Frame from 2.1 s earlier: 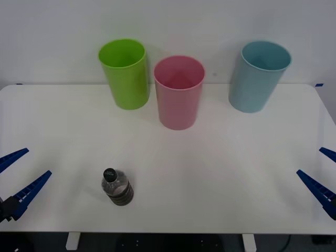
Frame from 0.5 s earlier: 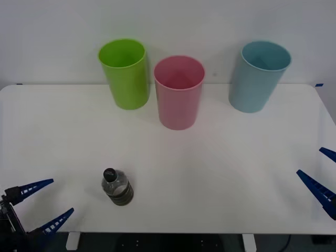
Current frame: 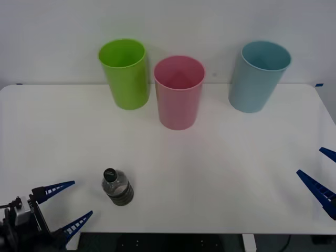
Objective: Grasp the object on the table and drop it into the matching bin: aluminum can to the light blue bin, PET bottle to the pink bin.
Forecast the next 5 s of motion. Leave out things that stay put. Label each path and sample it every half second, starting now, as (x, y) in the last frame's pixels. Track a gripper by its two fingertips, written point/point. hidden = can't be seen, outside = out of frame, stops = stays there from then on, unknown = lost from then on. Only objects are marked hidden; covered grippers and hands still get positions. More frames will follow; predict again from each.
PET bottle with black cap: (118, 187) (118, 187) (118, 187) (118, 187) (116, 188) (114, 188) (94, 182) (81, 164) (78, 132) (80, 92) (103, 61)
left gripper: (75, 182)/(92, 212) (88, 180)/(106, 210) (101, 176)/(119, 206) (113, 173)/(131, 203) (114, 177)/(128, 199) (114, 181)/(124, 195) (94, 177)/(105, 189) (83, 160)/(94, 170) (80, 129)/(92, 137) (83, 90)/(95, 95) (105, 60)/(117, 64)

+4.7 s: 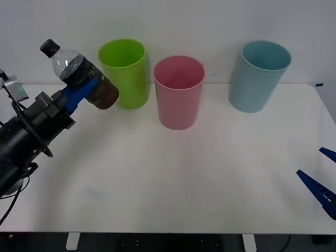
PET bottle with black cap: (82, 76) (113, 53) (143, 32) (162, 28) (170, 31) (177, 68) (182, 95) stops
left gripper: (85, 75)/(97, 79) (115, 52)/(127, 56) (143, 32)/(156, 35) (161, 27)/(175, 31) (166, 25)/(181, 29) (155, 27)/(179, 32) (142, 33)/(170, 39) (115, 49)/(140, 57) (77, 70)/(100, 84) (48, 94)/(71, 114) (30, 118)/(52, 143)

